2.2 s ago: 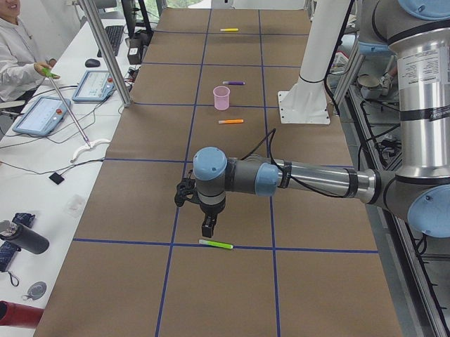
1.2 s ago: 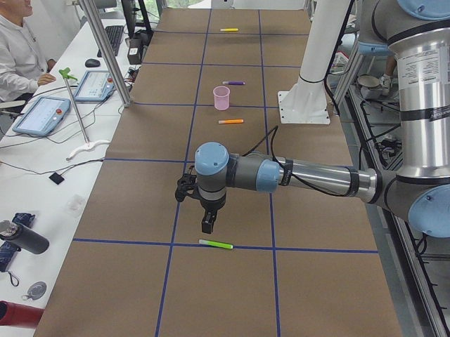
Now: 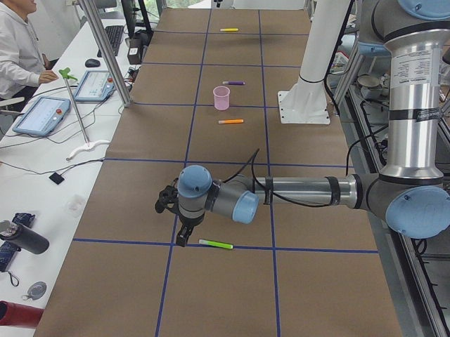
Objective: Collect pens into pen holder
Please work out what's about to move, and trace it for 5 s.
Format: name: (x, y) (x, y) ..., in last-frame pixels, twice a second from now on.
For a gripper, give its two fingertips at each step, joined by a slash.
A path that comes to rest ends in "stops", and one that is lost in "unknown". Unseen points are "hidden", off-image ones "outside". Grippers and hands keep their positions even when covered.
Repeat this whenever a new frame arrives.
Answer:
green pen: (216, 244) (216, 244) (216, 244) (216, 243) (216, 241) (212, 222) (200, 165) (197, 125) (208, 109) (218, 93) hidden
robot's left gripper: (185, 241)/(196, 219) (192, 259)/(200, 236) (199, 254)/(206, 233) (202, 249)/(207, 236) (204, 244)/(206, 240) (195, 213)/(197, 210) (177, 150)/(180, 148) (185, 104)/(187, 102) (201, 75)/(204, 73) (211, 76)/(213, 74) (212, 76)/(214, 74)

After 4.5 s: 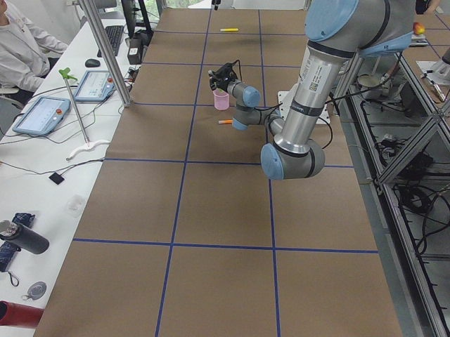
robot's left gripper: (211, 76)/(214, 74) (212, 75)/(215, 73) (211, 80)/(221, 70) (200, 113)/(212, 102) (178, 146)/(192, 132) (162, 185)/(178, 167) (169, 203)/(185, 183) (179, 205)/(195, 185) stops
robot's right gripper: (215, 10)/(213, 5) (215, 10)/(213, 5) (216, 10)/(213, 5) (219, 11)/(216, 5) (222, 10)/(219, 4) (230, 12)/(227, 7) (226, 19)/(225, 13) (222, 28)/(221, 23) (223, 31)/(222, 27) stops

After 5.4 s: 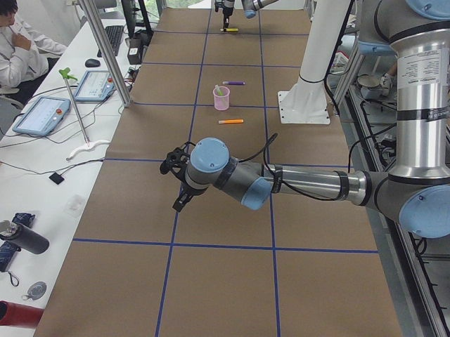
yellow pen: (229, 29) (224, 27) (219, 25) (214, 23) (210, 45) (210, 64) (216, 75) (217, 79) (218, 84) (220, 89) (221, 94)
robot's left gripper: (180, 206)/(196, 186) (180, 206)/(196, 186) (182, 206)/(197, 186) (181, 204)/(197, 184) (181, 201)/(197, 181) (182, 200)/(198, 181) (183, 199)/(199, 180) (183, 199)/(199, 180) (183, 199)/(199, 181) (184, 196)/(199, 178) (184, 174)/(196, 156)
robot's right gripper: (224, 32)/(224, 29) (224, 31)/(223, 30) (215, 27)/(214, 26) (206, 26)/(205, 25) (200, 41)/(199, 40) (204, 64)/(203, 64) (212, 74)/(211, 73) (212, 76)/(212, 75) (213, 81)/(212, 79) (215, 79)/(213, 74) (203, 67)/(202, 62)

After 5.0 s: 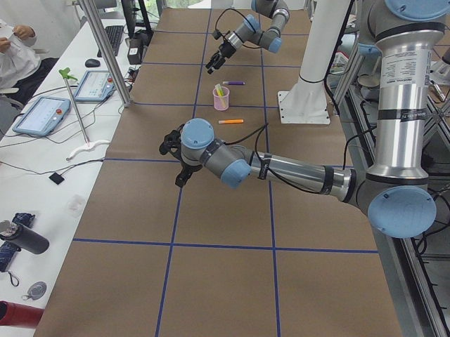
orange pen: (231, 121) (231, 121) (231, 121) (231, 121) (231, 121) (231, 121) (229, 119) (228, 115) (226, 111) (222, 99) (218, 83)
robot's left gripper: (184, 176)/(196, 158) (193, 155)/(200, 138) (205, 144)/(209, 129) (214, 131)/(216, 118) (218, 128)/(219, 117) (221, 127)/(222, 119) (222, 125)/(223, 121) (224, 125)/(224, 122) (218, 114)/(219, 112) (209, 88)/(210, 85) (209, 71)/(211, 69)
robot's right gripper: (204, 69)/(203, 64) (196, 47)/(195, 43) (198, 32)/(196, 28) (200, 24)/(197, 19) stops

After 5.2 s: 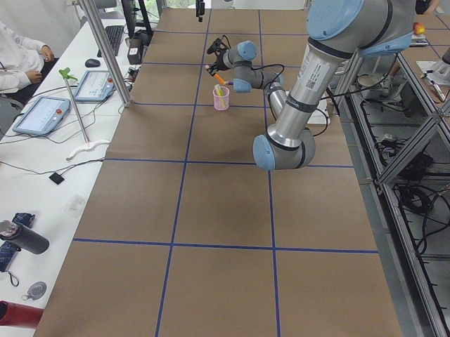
orange pen: (216, 76) (217, 83) (217, 90) (218, 95) hidden hidden hidden hidden hidden hidden hidden
robot's left gripper: (208, 71)/(210, 69) (205, 79)/(207, 77) (205, 81)/(211, 75) (205, 90)/(213, 78) (200, 115)/(208, 103) (196, 132)/(205, 118) (197, 137)/(205, 122) stops
robot's right gripper: (200, 22)/(197, 18) (200, 22)/(197, 17) (200, 22)/(197, 17) (200, 24)/(198, 20) (203, 39)/(203, 34) (214, 60)/(215, 53) (224, 76)/(226, 69) (230, 83)/(231, 77) (231, 84)/(232, 80) stops

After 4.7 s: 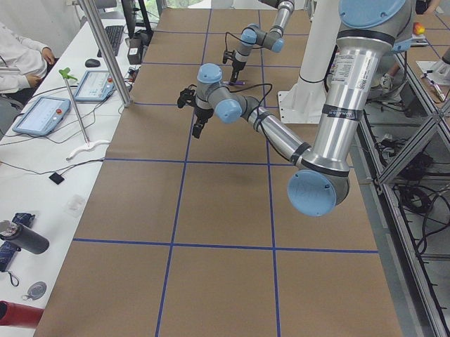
purple pen: (233, 83) (228, 77) (223, 72) hidden hidden hidden hidden hidden hidden hidden (221, 100)
robot's left gripper: (197, 137)/(205, 123) (197, 137)/(205, 122) (198, 137)/(205, 122) (198, 137)/(205, 122) (198, 136)/(205, 121) (197, 136)/(204, 121) (197, 136)/(204, 121) (198, 136)/(205, 121) (197, 144)/(205, 129) (193, 172)/(204, 157) (192, 221)/(204, 199)
robot's right gripper: (231, 85)/(232, 82) (229, 81)/(229, 79) (217, 72)/(217, 71) (212, 72)/(213, 71) (212, 77)/(213, 76) (212, 80)/(213, 79) (212, 81)/(214, 78) (209, 75)/(214, 70) (199, 58)/(202, 51) (198, 34)/(198, 27) (207, 17)/(204, 10)

